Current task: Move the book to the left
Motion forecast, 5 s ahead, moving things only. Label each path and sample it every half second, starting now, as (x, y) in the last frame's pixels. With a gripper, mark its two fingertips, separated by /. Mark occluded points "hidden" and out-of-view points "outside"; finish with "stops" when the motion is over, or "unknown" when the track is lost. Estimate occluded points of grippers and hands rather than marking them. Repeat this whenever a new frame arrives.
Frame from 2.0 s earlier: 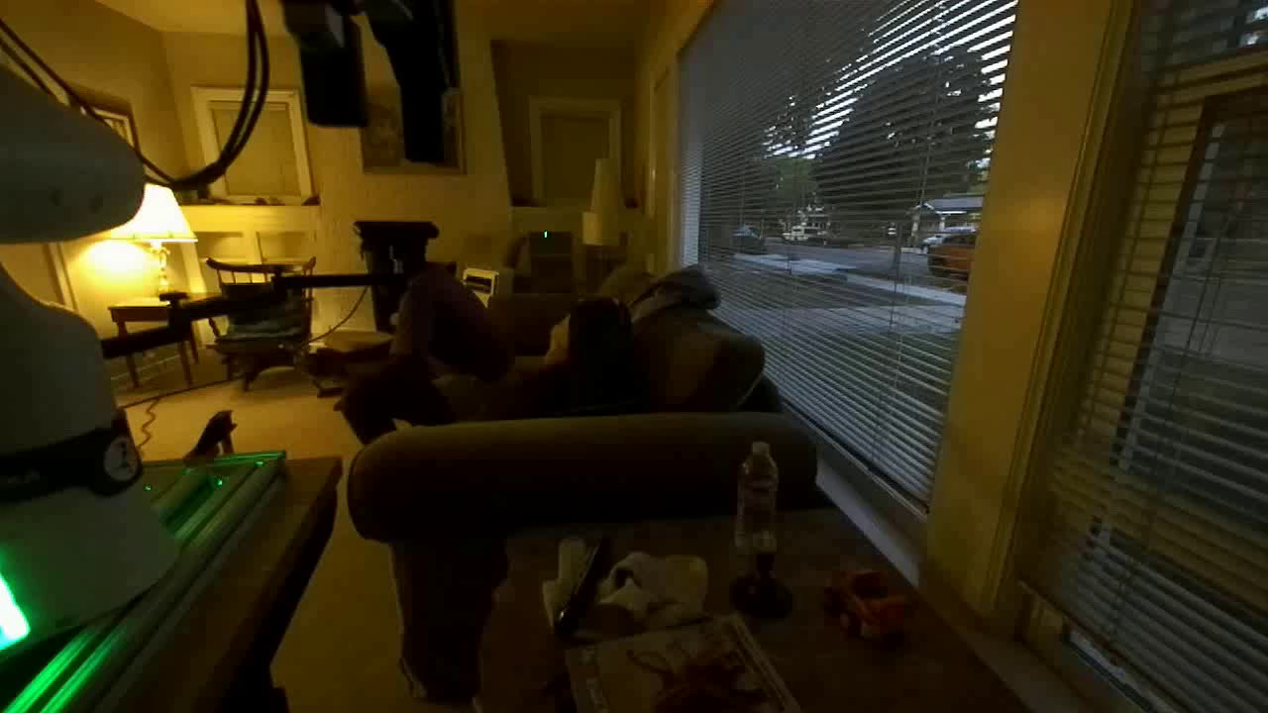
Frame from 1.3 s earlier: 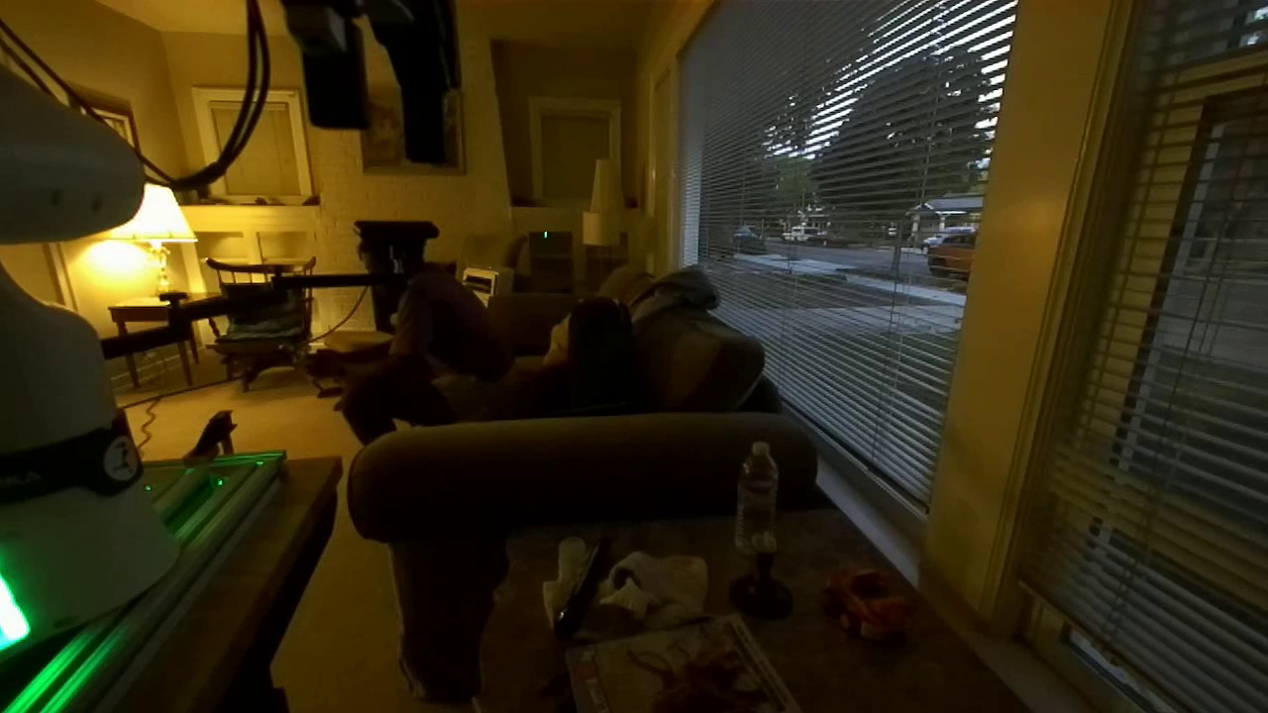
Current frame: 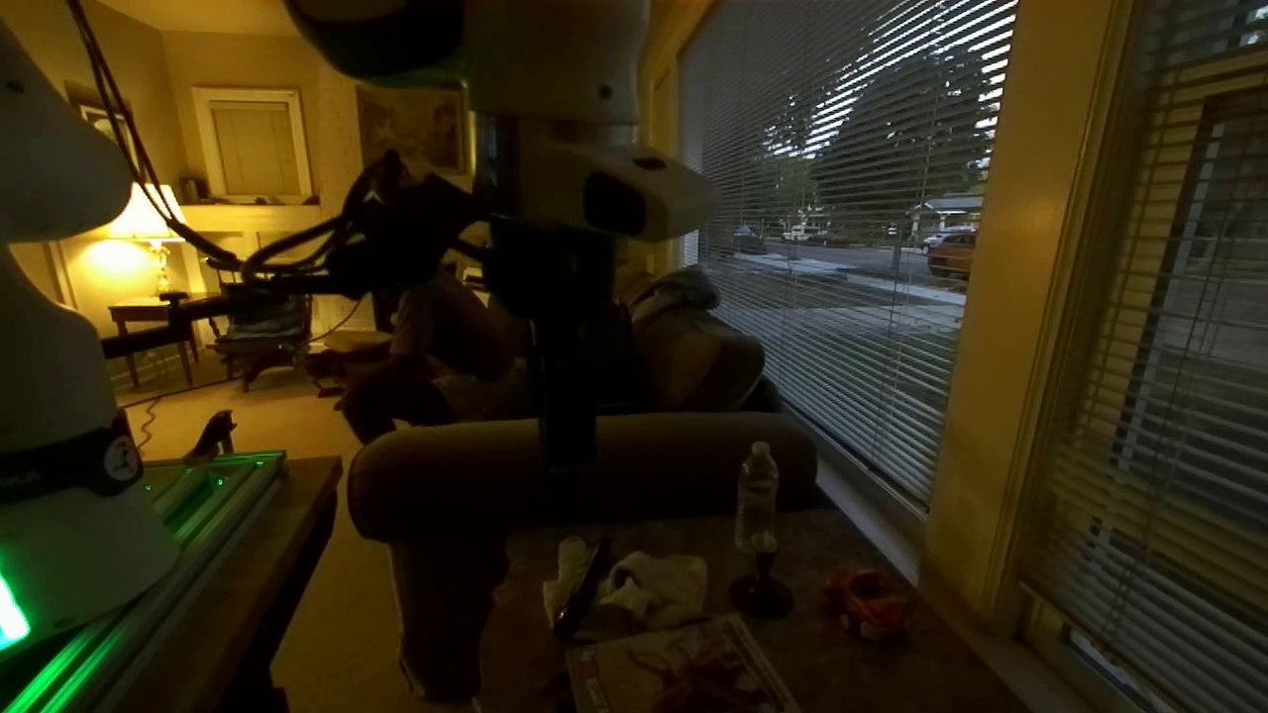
gripper: (560, 490)/(545, 417) (575, 493)/(555, 416) (673, 546)/(627, 459) (750, 580)/(689, 495) (771, 606)/(710, 525) (776, 611)/(714, 530) (770, 643)/(712, 564) (789, 677)/(731, 599) (797, 686)/(740, 611) (803, 706)/(746, 631) (812, 710)/(754, 638)

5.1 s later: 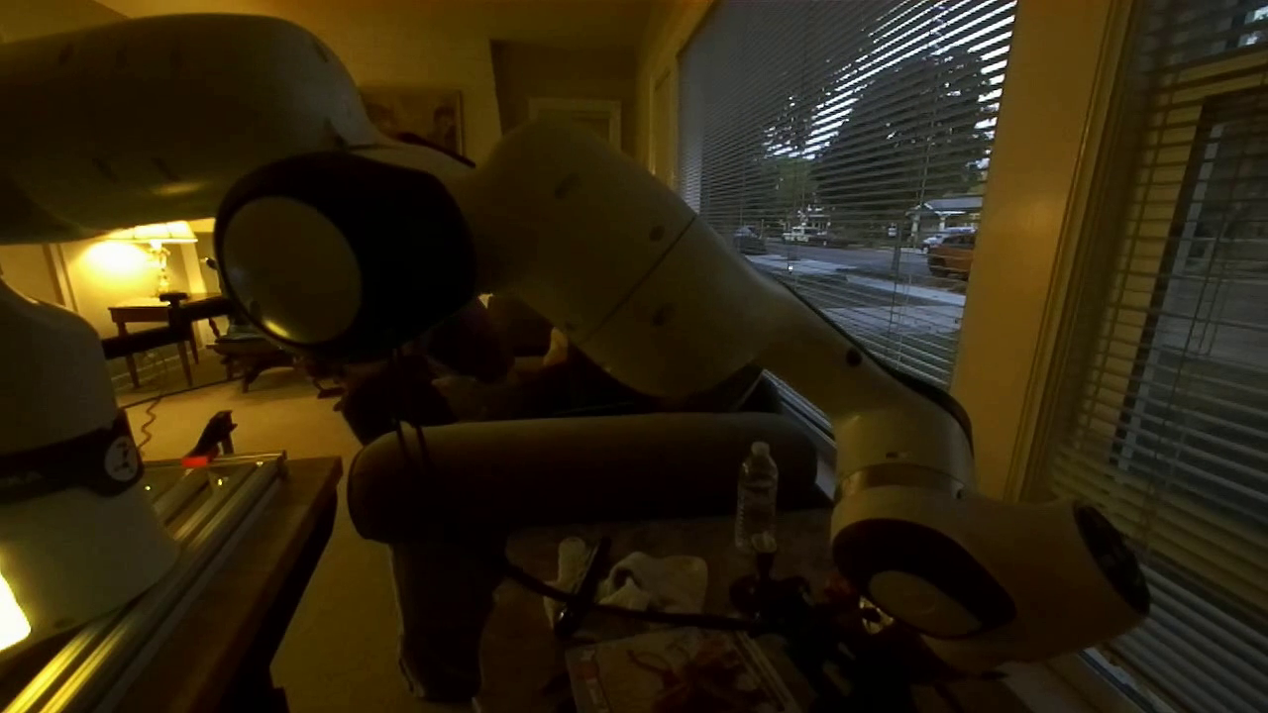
paperback book with illustrated cover: (678, 685) (678, 685) (678, 685) (678, 685) (678, 685) (676, 685) (672, 683) (666, 680) (658, 676) (654, 671) (670, 656)
gripper: (811, 711)/(754, 639) outside/(753, 645) outside/(751, 653) outside/(751, 653) outside/(749, 660) outside/(746, 663) outside/(749, 672) outside/(753, 675) (769, 691)/(764, 685) (767, 675)/(764, 672) (785, 648)/(782, 646)

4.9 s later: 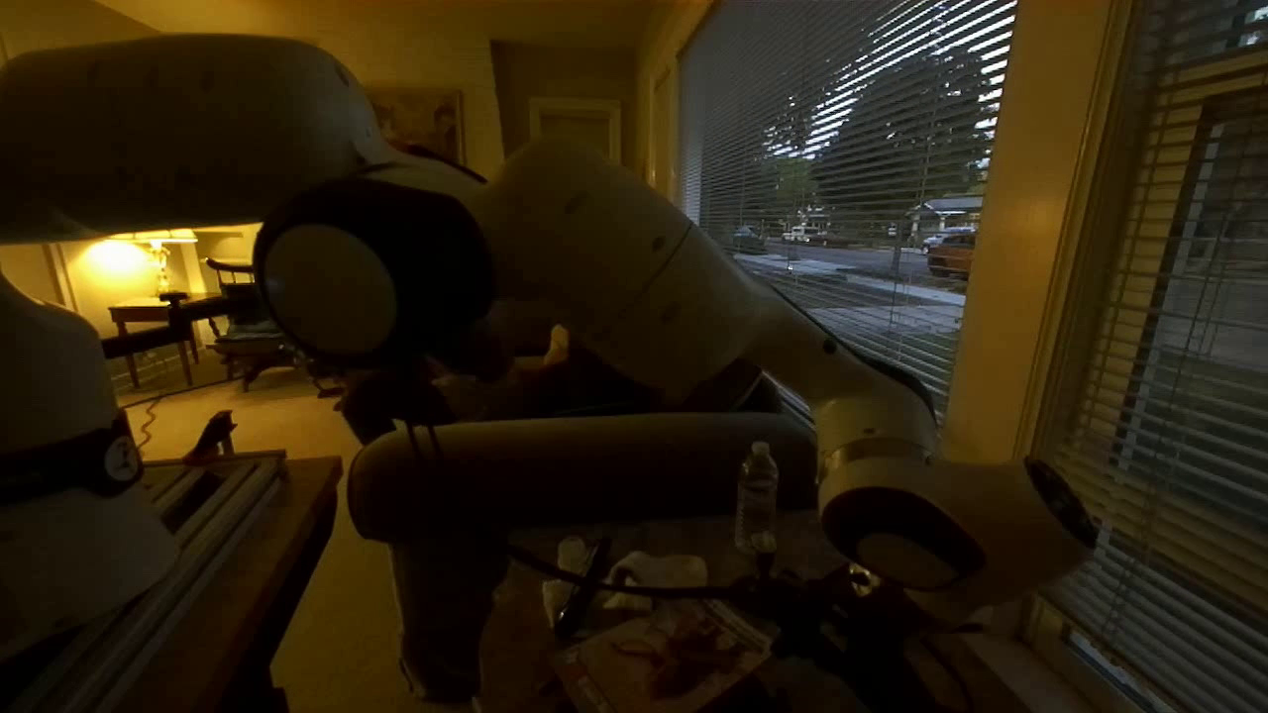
paperback book with illustrated cover: (664, 664) (686, 636) (675, 600) (661, 564) (637, 548) (610, 537) (623, 538) (646, 541) (652, 544) stops
gripper: (778, 657)/(775, 654) (799, 612)/(796, 609) (797, 544)/(795, 542) (740, 500)/(738, 498) (689, 463)/(687, 461) (669, 455)/(667, 453) (684, 460)/(682, 459) (698, 465)/(696, 465) (701, 457)/(699, 457) (689, 464)/(687, 465) (690, 477)/(689, 477)

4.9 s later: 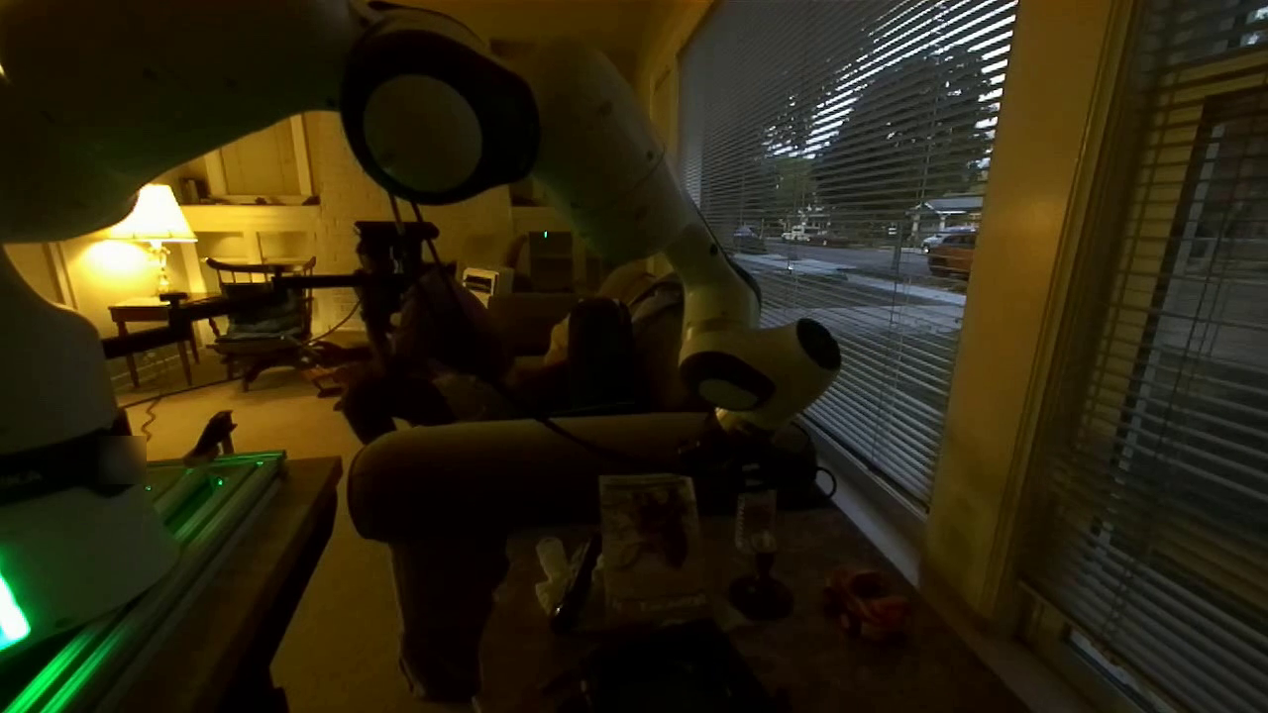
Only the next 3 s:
gripper: (691, 474)/(689, 474) (685, 490)/(672, 492) (689, 483)/(651, 488) (703, 460)/(650, 456) (722, 421)/(663, 415) (751, 396)/(689, 403) (751, 396)/(689, 403)

